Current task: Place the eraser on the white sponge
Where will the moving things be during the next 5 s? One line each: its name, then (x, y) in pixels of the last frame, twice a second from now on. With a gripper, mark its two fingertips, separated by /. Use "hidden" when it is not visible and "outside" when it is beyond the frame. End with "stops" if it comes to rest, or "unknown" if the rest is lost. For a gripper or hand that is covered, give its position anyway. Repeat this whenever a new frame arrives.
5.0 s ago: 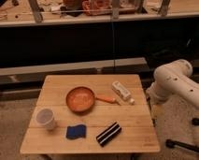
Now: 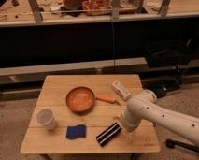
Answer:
robot's right gripper: (127, 140)/(114, 119) (125, 142)/(111, 121) (123, 143)/(108, 124) (122, 145)/(107, 126) (121, 144)/(108, 128) (117, 140)/(111, 134) (113, 132)/(112, 130) (114, 134)/(110, 130) (118, 138)/(108, 128) (113, 133)/(112, 132) (113, 134)/(111, 132)

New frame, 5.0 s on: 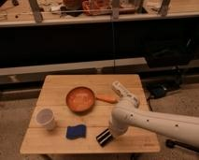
robot's right gripper: (113, 134)/(111, 132) (112, 133)/(111, 132) (112, 133)/(111, 131) (112, 132)/(110, 131) (111, 133)/(110, 131) (112, 134)/(109, 131) (110, 133)/(109, 131) (110, 133)/(108, 132) (109, 133)/(107, 132) (108, 134)/(106, 132) (105, 133)/(104, 132)

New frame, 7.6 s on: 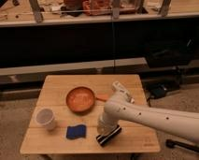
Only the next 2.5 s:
robot's right gripper: (100, 132)/(99, 131) (103, 138)/(100, 136) (112, 142)/(99, 132) (123, 147)/(104, 130) (125, 145)/(106, 129) (126, 140)/(108, 124)

